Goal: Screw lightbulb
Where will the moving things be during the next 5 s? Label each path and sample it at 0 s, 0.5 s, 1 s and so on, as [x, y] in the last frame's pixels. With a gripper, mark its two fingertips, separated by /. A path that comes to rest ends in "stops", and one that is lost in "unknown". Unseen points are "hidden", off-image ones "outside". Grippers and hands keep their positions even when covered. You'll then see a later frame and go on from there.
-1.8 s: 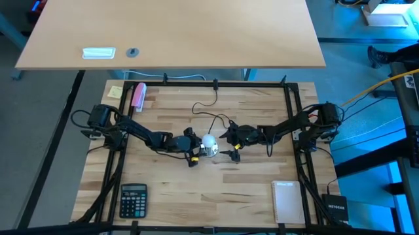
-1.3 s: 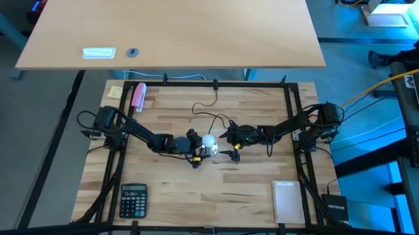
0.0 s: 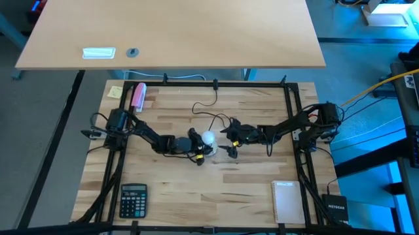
white light bulb: [208, 138] [203, 127] [202, 127] [202, 128] [207, 145] [206, 137] [204, 125] [203, 126] [206, 141] [208, 139] [206, 128]
round metal lamp base with cord: [208, 148] [206, 139] [206, 140] [206, 142] [208, 160] [207, 151] [206, 138] [206, 140] [209, 156] [209, 155] [207, 143]
robot's left gripper: [210, 142]/[212, 148] [208, 134]/[211, 140] [208, 134]/[211, 140] [208, 135]/[210, 141] [212, 155]/[211, 162] [214, 151]/[213, 157] [206, 131]/[210, 137] [206, 130]/[210, 136] [213, 154]/[212, 161] [214, 151]/[213, 158] [208, 135]/[211, 141]
robot's right gripper: [219, 146]/[221, 132] [215, 134]/[217, 121] [202, 134]/[204, 120] [201, 133]/[202, 124] [209, 155]/[203, 146] [206, 150]/[200, 135] [208, 134]/[210, 121] [199, 127]/[202, 115] [208, 150]/[202, 141] [206, 147]/[200, 133] [211, 132]/[212, 120]

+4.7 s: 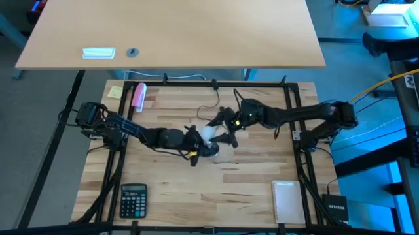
white light bulb: [208, 134] [205, 125] [203, 122] [202, 122] [203, 123] [206, 142] [206, 137] [206, 131] stops
round metal lamp base with cord: [209, 148] [206, 140] [204, 138] [204, 137] [204, 138] [206, 158] [207, 152] [205, 146] stops
robot's left gripper: [212, 144]/[213, 150] [207, 134]/[210, 139] [205, 131]/[208, 137] [204, 131]/[208, 136] [205, 130]/[208, 136] [211, 158]/[209, 165] [211, 149]/[211, 156] [206, 138]/[209, 144] stops
robot's right gripper: [209, 140]/[206, 127] [212, 133]/[213, 121] [209, 127]/[211, 116] [201, 126]/[204, 116] [201, 126]/[203, 117] [211, 152]/[205, 143] [208, 145]/[204, 133] [211, 134]/[214, 121] [213, 133]/[217, 121] [216, 140]/[218, 127] [214, 135]/[215, 124]

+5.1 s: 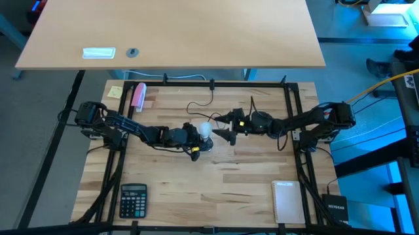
white light bulb: [205, 129] [203, 122] [203, 122] [206, 138] [207, 143] [208, 142] [208, 139] [203, 124] [202, 121] [204, 132] [206, 141]
round metal lamp base with cord: [204, 144] [204, 138] [204, 138] [206, 155] [207, 160] [206, 158] [207, 155] [205, 140] [205, 137] [209, 147] [209, 157]
robot's left gripper: [206, 138]/[208, 144] [205, 133]/[209, 138] [206, 133]/[209, 138] [208, 142]/[209, 148] [211, 157]/[209, 163] [210, 154]/[209, 160] [210, 150]/[210, 156] [206, 131]/[209, 136] [206, 131]/[209, 136] [209, 138]/[212, 144] [213, 157]/[210, 164]
robot's right gripper: [213, 130]/[215, 119] [206, 129]/[209, 119] [199, 129]/[202, 117] [201, 139]/[200, 130] [208, 150]/[202, 141] [207, 149]/[201, 137] [220, 135]/[218, 124] [209, 128]/[212, 117] [199, 124]/[203, 113] [201, 127]/[203, 118] [209, 147]/[204, 138]

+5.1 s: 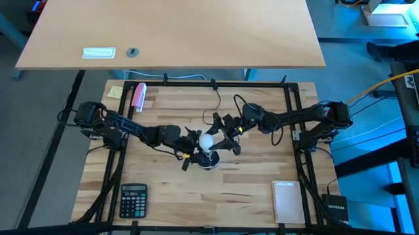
white light bulb: [206, 142] [207, 135] [199, 117] [200, 117] [200, 121] [203, 128] [206, 134] [198, 117] [198, 117] [199, 121] [202, 135]
round metal lamp base with cord: [209, 159] [208, 150] [200, 133] [200, 133] [202, 136] [204, 142] [206, 148] [197, 133] [197, 133] [198, 136] [203, 151]
robot's left gripper: [212, 157]/[210, 163] [211, 146]/[211, 153] [201, 128]/[205, 132] [200, 127]/[205, 132] [202, 131]/[206, 136] [210, 158]/[208, 164] [209, 145]/[209, 151] [198, 128]/[202, 132] [198, 127]/[202, 132] [199, 128]/[203, 133] [209, 151]/[208, 157]
robot's right gripper: [208, 145]/[203, 136] [211, 140]/[208, 126] [209, 125]/[212, 113] [196, 119]/[201, 109] [196, 124]/[198, 117] [207, 148]/[201, 140] [208, 137]/[205, 125] [207, 119]/[212, 109] [198, 117]/[203, 110] [198, 119]/[201, 113] [205, 140]/[202, 134]

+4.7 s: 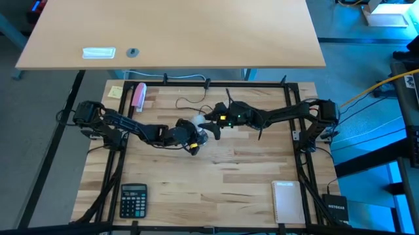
white light bulb: [199, 122] [204, 144] [206, 136] [198, 119] [194, 116] [195, 116] [196, 123] [201, 140] [200, 133] [191, 116] [192, 116]
round metal lamp base with cord: [199, 137] [205, 160] [206, 151] [196, 134] [193, 131] [193, 131] [195, 138] [201, 155] [199, 148] [192, 131] [192, 131]
robot's left gripper: [200, 132]/[204, 138] [209, 156]/[208, 162] [209, 148]/[209, 154] [197, 129]/[201, 134] [193, 125]/[198, 129] [193, 125]/[198, 129] [196, 133]/[199, 138] [205, 155]/[204, 161] [202, 143]/[203, 150] [192, 125]/[197, 129] [192, 124]/[197, 129]
robot's right gripper: [198, 125]/[200, 119] [207, 144]/[202, 137] [206, 140]/[201, 128] [211, 123]/[214, 114] [195, 112]/[201, 105] [192, 117]/[198, 110] [194, 123]/[196, 117] [203, 144]/[198, 137] [206, 134]/[203, 124] [197, 116]/[202, 107] [190, 115]/[195, 108]

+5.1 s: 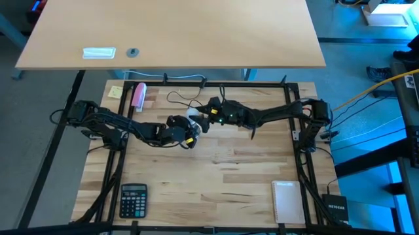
white light bulb: [192, 116] [196, 123] [201, 138] [203, 143] [201, 128] [194, 117] [194, 117] [194, 117] [198, 129] [210, 129] [222, 129]
round metal lamp base with cord: [192, 131] [196, 138] [201, 152] [202, 157] [198, 142] [193, 132] [193, 132] [193, 132] [199, 146] [199, 140] [200, 135]
robot's left gripper: [192, 125]/[197, 129] [194, 127]/[198, 133] [207, 153]/[206, 160] [206, 151]/[206, 158] [201, 137]/[203, 143] [194, 126]/[198, 131] [193, 126]/[198, 131] [193, 127]/[198, 131] [201, 139]/[203, 145] [204, 144]/[205, 151] [202, 131]/[205, 137]
robot's right gripper: [190, 115]/[195, 108] [192, 119]/[194, 114] [206, 147]/[201, 141] [205, 142]/[199, 134] [210, 129]/[208, 120] [195, 114]/[200, 106] [193, 120]/[197, 113] [193, 119]/[197, 111] [198, 129]/[198, 123] [207, 132]/[204, 127] [220, 129]/[220, 123]

